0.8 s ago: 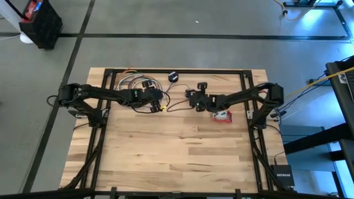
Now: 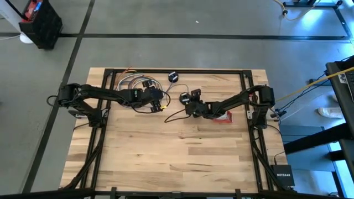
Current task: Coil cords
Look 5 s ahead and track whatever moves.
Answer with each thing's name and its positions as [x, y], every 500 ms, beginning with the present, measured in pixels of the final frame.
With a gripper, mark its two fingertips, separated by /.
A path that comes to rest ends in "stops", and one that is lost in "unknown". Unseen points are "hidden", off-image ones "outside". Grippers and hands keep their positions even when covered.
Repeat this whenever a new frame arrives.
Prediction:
red tape dispenser: [222, 116] [222, 116] [222, 116] [222, 116] [222, 112] [222, 108] [223, 106] [226, 102] [232, 93] [234, 90] [236, 90]
robot's left gripper: [159, 90]/[160, 95] [159, 90]/[160, 95] [159, 90]/[160, 95] [161, 94]/[162, 99] [161, 94]/[162, 99] [161, 94]/[162, 99] [161, 94]/[162, 99] [161, 94]/[162, 99] [161, 94]/[162, 99] [164, 94]/[165, 99] [148, 97]/[149, 99]
robot's right gripper: [191, 101]/[191, 98] [186, 104]/[186, 99] [183, 100]/[184, 95] [212, 117]/[213, 112] [222, 117]/[223, 112] [225, 101]/[225, 100] [222, 98]/[222, 98] [216, 109]/[216, 108] [227, 89]/[228, 89] [215, 83]/[215, 83] [205, 86]/[205, 86]

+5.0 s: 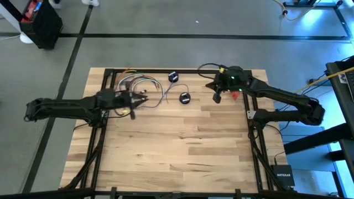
robot's left gripper: [148, 97]/[149, 99] [138, 98]/[138, 99] [139, 100]/[139, 102] [140, 106]/[141, 108] [138, 108]/[138, 109] stops
robot's right gripper: [205, 86]/[205, 86] [215, 91]/[215, 91] [221, 93]/[221, 92] [221, 95]/[221, 95] [218, 105]/[218, 104] stops

